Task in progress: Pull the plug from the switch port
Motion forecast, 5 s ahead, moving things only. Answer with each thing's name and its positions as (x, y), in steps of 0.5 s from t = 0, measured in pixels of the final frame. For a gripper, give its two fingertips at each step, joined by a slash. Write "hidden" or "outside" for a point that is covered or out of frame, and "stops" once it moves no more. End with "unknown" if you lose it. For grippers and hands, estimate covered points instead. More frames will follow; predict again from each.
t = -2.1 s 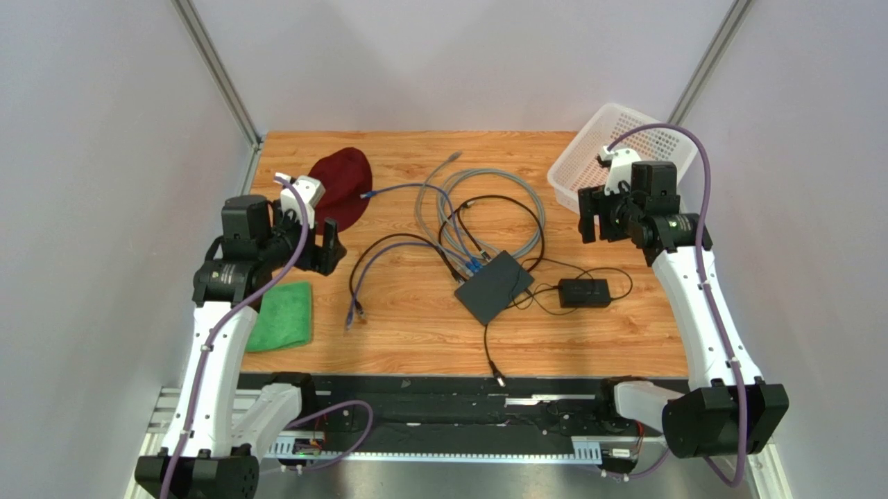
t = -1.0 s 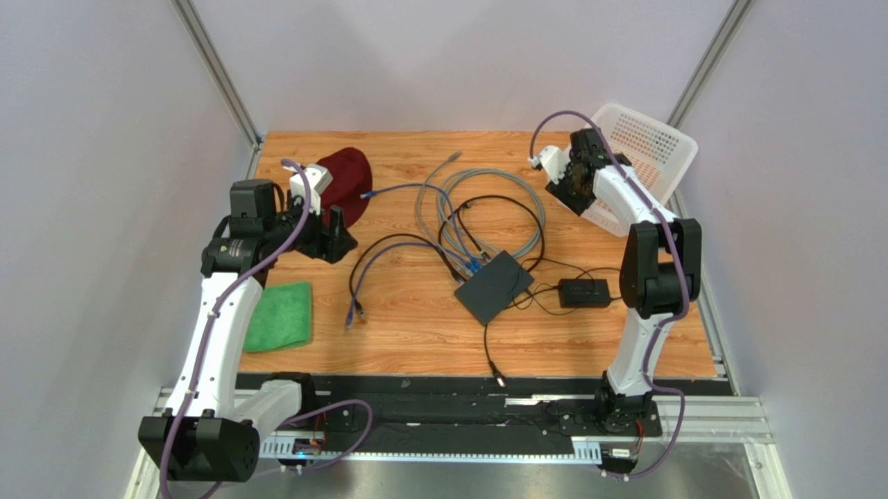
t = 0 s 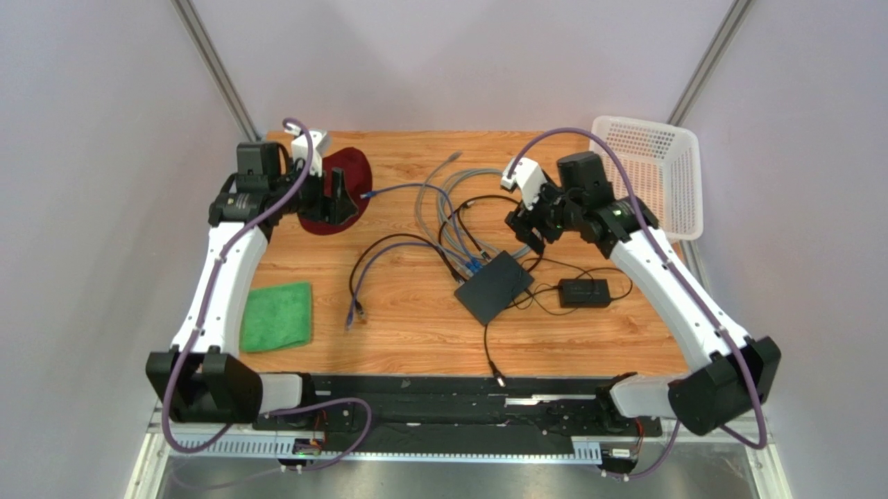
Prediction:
black network switch: (494, 287) (494, 287) (494, 287) (494, 287) (494, 288) (492, 292) (489, 296) (486, 293) (474, 276) (458, 258) (458, 258)
black power adapter: (584, 292) (584, 292) (584, 292) (584, 292) (584, 292) (584, 293) (583, 295) (579, 295) (562, 287) (541, 269) (544, 265)
dark red cap: (336, 190) (336, 190) (336, 190) (336, 190) (336, 190) (336, 190) (336, 190) (336, 190) (330, 189) (315, 186) (315, 186)
short black ethernet cable: (394, 268) (394, 268) (394, 268) (394, 268) (392, 271) (386, 279) (381, 290) (379, 292) (372, 289) (361, 281) (361, 281)
short blue ethernet cable: (398, 273) (398, 273) (398, 273) (398, 273) (397, 274) (393, 278) (389, 284) (388, 285) (385, 281) (373, 270) (373, 270)
blue ethernet cable: (431, 212) (431, 212) (431, 212) (431, 212) (431, 213) (428, 215) (426, 218) (424, 217) (414, 207) (398, 194) (398, 194)
coiled grey ethernet cable: (480, 212) (480, 212) (480, 212) (480, 212) (480, 212) (477, 214) (471, 217) (467, 215) (455, 202) (444, 186) (444, 186)
looped black cable: (491, 231) (491, 231) (491, 231) (491, 231) (491, 232) (488, 235) (485, 237) (481, 234) (468, 222) (452, 205) (452, 205)
robot's left gripper: (330, 202)/(356, 209) (380, 182)/(398, 187) (406, 207)/(421, 208) (413, 231)/(428, 228) (423, 229)/(435, 223) (416, 250)/(417, 249) (396, 246)/(408, 242) (399, 246)/(410, 243) (393, 259)/(404, 257) (382, 251)/(393, 256) (397, 246)/(397, 246)
robot's right gripper: (520, 236)/(537, 210) (517, 281)/(540, 267) (506, 289)/(528, 282) (497, 271)/(519, 266) (506, 288)/(532, 281) (466, 242)/(490, 237) (502, 269)/(527, 256) (517, 316)/(538, 303) (490, 272)/(511, 263) (485, 251)/(504, 238) (534, 285)/(536, 283)

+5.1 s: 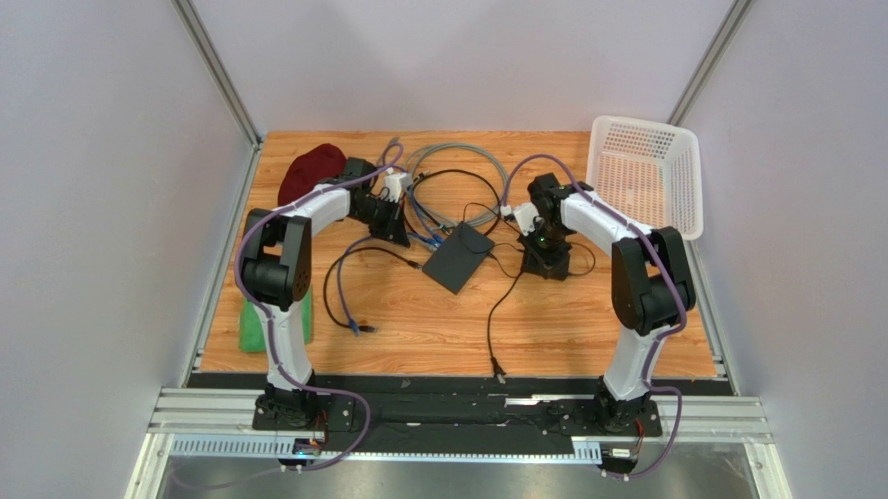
black network switch: (458, 258) (466, 262) (476, 267) (475, 265) stops
black power adapter: (545, 263) (547, 250) stops
coiled grey ethernet cable: (444, 186) (444, 189) (444, 192) (438, 194) (431, 196) stops
robot's left gripper: (410, 246)/(410, 246) (436, 252)/(436, 252) (437, 277)/(437, 277) (441, 277)/(441, 277) (446, 285)/(446, 285) (448, 263)/(449, 266) (459, 273)/(459, 273) (458, 271)/(458, 271) (458, 274)/(458, 274) stops
robot's right gripper: (547, 277)/(547, 276) (549, 251)/(550, 250) (524, 251)/(525, 250) (510, 259)/(511, 258) (505, 247)/(506, 246) (512, 245)/(527, 232) (515, 266)/(523, 256) (506, 253)/(511, 242) (503, 253)/(507, 241) (502, 255)/(506, 243) (510, 245)/(515, 233)

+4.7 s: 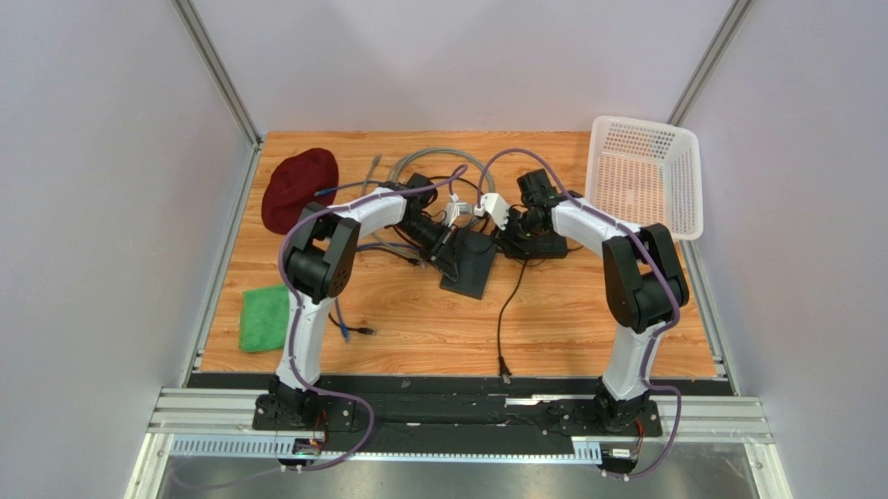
robot's left gripper: (457, 279)/(457, 279) (458, 279)/(458, 279) (460, 277)/(460, 277) (458, 275)/(458, 275) (458, 274)/(458, 274) (458, 274)/(458, 274) (458, 274)/(458, 274) (458, 274)/(458, 274) (458, 274)/(458, 274) (457, 269)/(457, 269) (457, 257)/(457, 257)
robot's right gripper: (508, 255)/(513, 242) (506, 252)/(509, 242) (503, 255)/(504, 244) (500, 252)/(500, 250) (501, 253)/(501, 253) (502, 254)/(502, 254) (503, 257)/(503, 257) (505, 257)/(505, 257) (515, 244)/(515, 244) (514, 244)/(514, 244) (492, 262)/(492, 262)

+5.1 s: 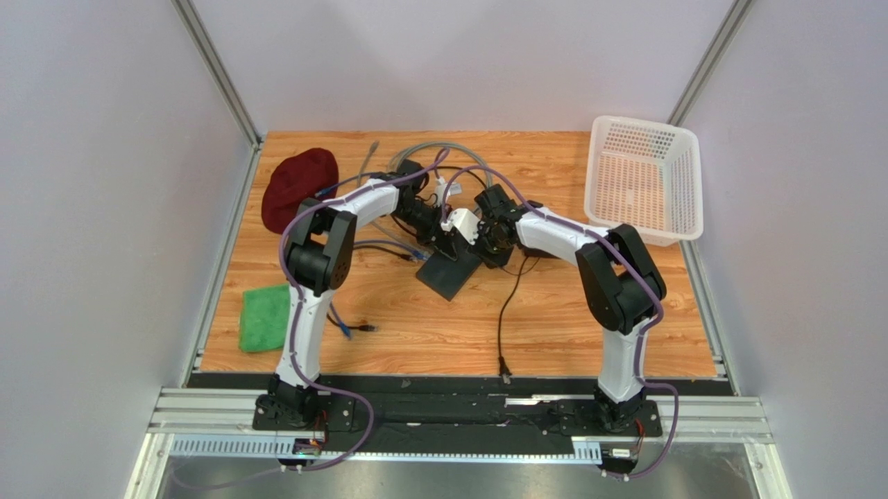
black network switch: (452, 265) (452, 265) (452, 265) (452, 265) (452, 265) (452, 265) (452, 265) (452, 265) (453, 265) (459, 266) (470, 268)
robot's left gripper: (457, 258)/(457, 258) (459, 258)/(459, 258) (459, 258)/(459, 258) (452, 242)/(452, 242) (421, 234)/(421, 234) (416, 232)/(417, 232) (415, 238)/(415, 238) (413, 244)/(413, 244) (412, 248)/(413, 248) (424, 273)/(425, 273) (440, 277)/(441, 277)
robot's right gripper: (491, 266)/(491, 266) (491, 284)/(491, 284) (534, 291)/(534, 291) (553, 298)/(569, 275) (499, 294)/(501, 292) (575, 300)/(577, 299) (509, 280)/(514, 270) (534, 293)/(539, 287) (555, 279)/(564, 268) (470, 269)/(481, 259) (484, 259)/(495, 253)

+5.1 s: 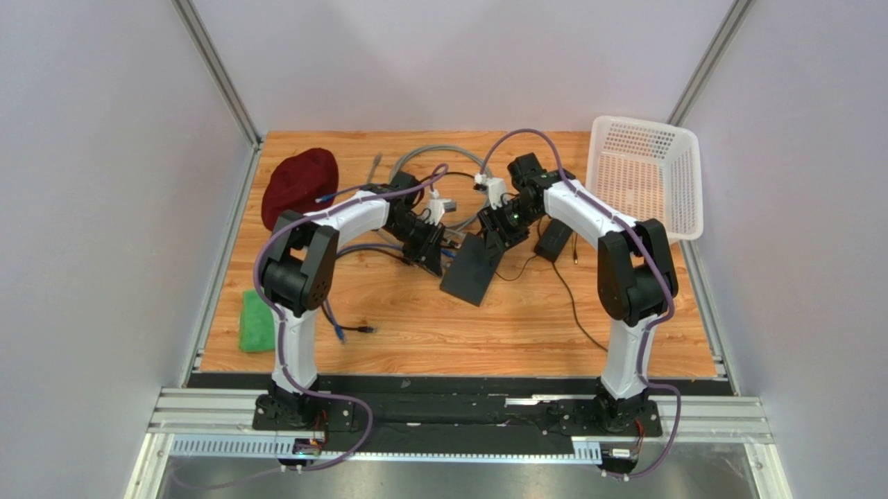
short black ethernet cable: (357, 281) (357, 281) (357, 281) (360, 285) (371, 295) (369, 308) (341, 322) (324, 298) (294, 229) stops
robot's left gripper: (439, 274)/(440, 275) (401, 250)/(406, 253) (383, 241)/(386, 248) (385, 248)/(387, 255) (386, 255)/(386, 255) (389, 260)/(389, 260) (361, 277)/(361, 277) (333, 251)/(333, 251) (266, 171)/(266, 171) (268, 169)/(281, 171) (331, 197)/(344, 207)
robot's right gripper: (485, 259)/(495, 253) (468, 258)/(479, 250) (467, 264)/(478, 256) (470, 270)/(482, 262) (474, 271)/(486, 262) (477, 269)/(489, 261) (478, 268)/(490, 260) (480, 272)/(492, 264) (481, 272)/(493, 264) stops

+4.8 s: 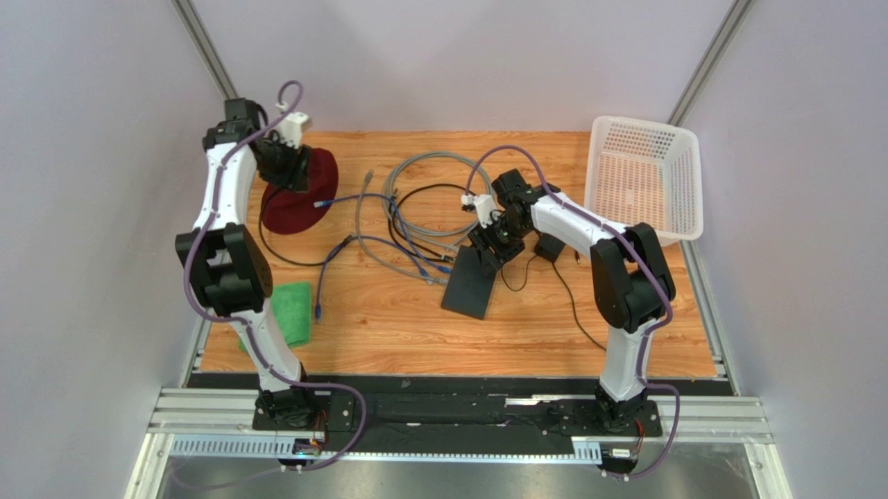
short blue ethernet cable: (361, 265) (361, 265) (359, 264) (353, 263) (325, 254) (313, 256) stops
robot's left gripper: (293, 182)/(309, 189) (328, 234)/(337, 241) (329, 246)/(336, 250) (331, 249)/(331, 249) (285, 237)/(285, 237) (278, 221)/(293, 223) (388, 243)/(393, 247) (432, 284)/(433, 285) (460, 283)/(462, 285) (443, 269)/(448, 273) (444, 274)/(450, 276)
robot's right gripper: (485, 275)/(497, 265) (487, 278)/(499, 268) (487, 278)/(499, 269) (487, 278)/(499, 269) (487, 278)/(499, 269) (488, 275)/(501, 265) (502, 262)/(516, 254) (500, 278)/(511, 272) (499, 278)/(511, 272) (488, 281)/(498, 274) (483, 294)/(493, 288)

